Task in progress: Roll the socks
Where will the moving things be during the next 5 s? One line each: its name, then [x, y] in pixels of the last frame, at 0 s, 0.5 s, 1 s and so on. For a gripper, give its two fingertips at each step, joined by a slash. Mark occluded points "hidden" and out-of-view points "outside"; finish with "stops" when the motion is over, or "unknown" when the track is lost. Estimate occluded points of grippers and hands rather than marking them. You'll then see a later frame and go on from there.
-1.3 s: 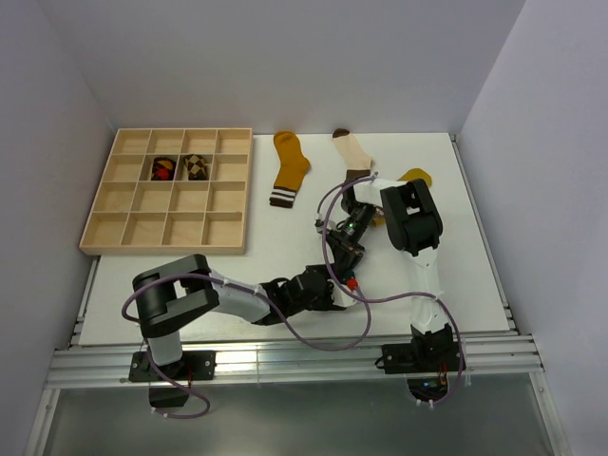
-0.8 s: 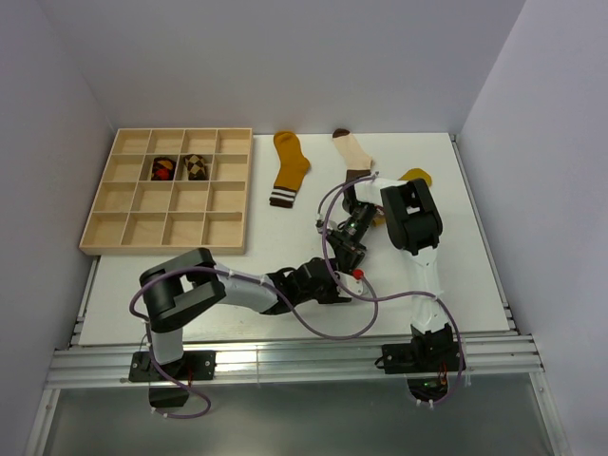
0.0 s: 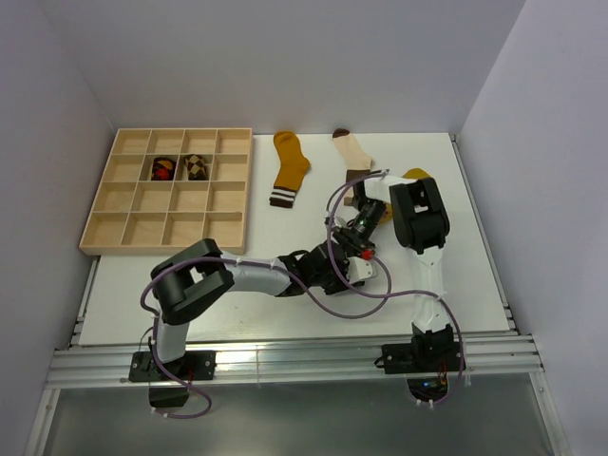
dark green rolled sock: hidden [356, 277] [336, 254] [294, 178] hidden hidden hidden hidden [238, 168] stops
robot's left gripper: [345, 274]/[348, 286] [356, 277]/[358, 286] [335, 258]/[339, 264] [268, 164]/[276, 166] [221, 129]/[229, 129] [212, 158]/[219, 158] [225, 175]/[232, 175] [237, 174]/[244, 172] [235, 175]/[244, 172] [231, 173]/[243, 169] [223, 149]/[239, 145]
robot's right gripper: [348, 276]/[354, 276] [369, 227]/[375, 226] [385, 210]/[391, 208] [388, 200]/[394, 198] [390, 198]/[397, 196] [389, 202]/[396, 201] [388, 207]/[395, 206] [388, 208]/[395, 207] [388, 210]/[395, 209] [387, 208]/[395, 206] [387, 205]/[396, 203]

